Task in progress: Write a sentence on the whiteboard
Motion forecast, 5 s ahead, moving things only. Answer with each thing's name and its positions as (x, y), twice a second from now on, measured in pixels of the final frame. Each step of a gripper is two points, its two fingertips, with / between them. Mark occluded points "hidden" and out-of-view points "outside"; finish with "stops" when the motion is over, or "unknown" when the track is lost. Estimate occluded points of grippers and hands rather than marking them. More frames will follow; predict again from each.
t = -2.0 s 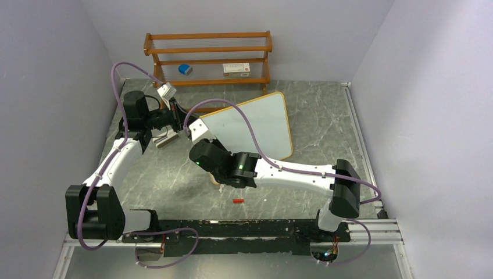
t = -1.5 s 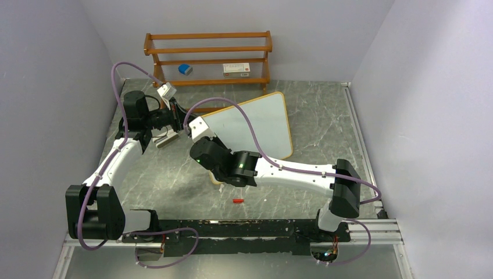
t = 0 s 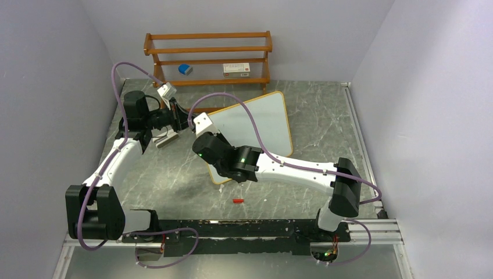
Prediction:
robot's left gripper: (200, 119)/(201, 120) (200, 119)/(201, 120) (200, 119)/(201, 120) (200, 120)/(201, 120) (193, 108)/(199, 114) (183, 102)/(193, 104) (199, 125)/(205, 123) (212, 127)/(214, 126) (211, 131)/(211, 130) (207, 128)/(207, 127) (207, 128)/(207, 127)

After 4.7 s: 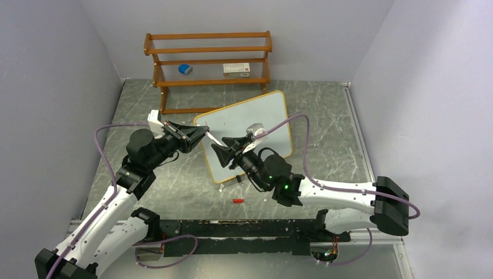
white marker pen: (218, 143) (218, 143) (218, 143) (219, 135) (227, 133) (229, 135) (226, 135) (223, 136) (222, 137) (220, 137) hidden
robot's left gripper: (207, 128)/(207, 127) (207, 128)/(207, 128) (207, 128)/(207, 128) (204, 130)/(205, 122) (190, 111)/(204, 109) (188, 107)/(199, 110) (203, 114)/(207, 116) (207, 118)/(208, 118) stops
robot's right gripper: (213, 143)/(222, 137) (211, 142)/(219, 137) (214, 139)/(216, 138) (219, 137)/(220, 136) (230, 133)/(232, 132) (231, 136)/(233, 135) (227, 137)/(229, 135) (223, 137)/(225, 135) (223, 138)/(225, 137) (222, 139)/(224, 138) (219, 140)/(221, 139)

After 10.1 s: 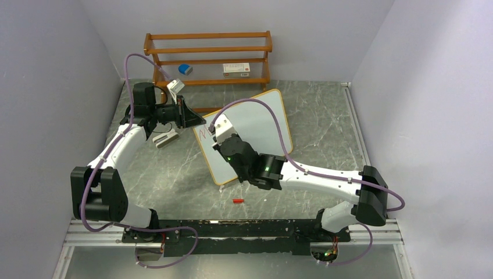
robot's right gripper: (223, 138)/(225, 136) (226, 141)/(228, 139) (227, 141)/(229, 139) (226, 136)/(228, 134) stops

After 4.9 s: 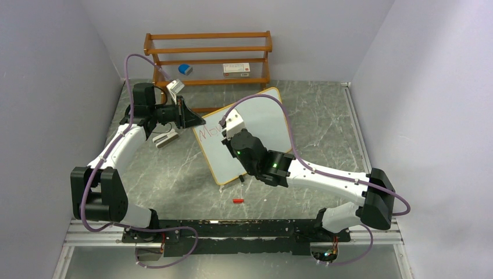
white marker pen: (226, 136) (227, 137) (229, 138) (234, 137) (242, 133) (245, 130) stops
robot's right gripper: (229, 135)/(231, 133) (229, 137)/(231, 136) (233, 139)/(235, 138) (235, 138)/(237, 137) (241, 135)/(243, 134) (245, 130)/(247, 129) stops

